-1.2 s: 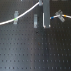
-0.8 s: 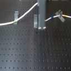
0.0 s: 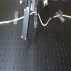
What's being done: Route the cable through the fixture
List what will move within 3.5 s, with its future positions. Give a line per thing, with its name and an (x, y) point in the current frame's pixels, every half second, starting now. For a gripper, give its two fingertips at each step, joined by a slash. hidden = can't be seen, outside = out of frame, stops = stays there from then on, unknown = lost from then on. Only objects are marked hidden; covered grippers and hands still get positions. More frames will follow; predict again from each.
white cable with colored bands: (37, 13) (36, 13) (36, 14) (36, 14) (35, 15) (35, 15) (35, 15) (35, 17)
robot gripper: (36, 15)/(36, 13) (35, 15)/(35, 13) (34, 15)/(34, 13) (33, 16)/(33, 14) (33, 16)/(33, 14) (32, 16)/(32, 15) (31, 18)/(31, 16) (31, 19)/(31, 17)

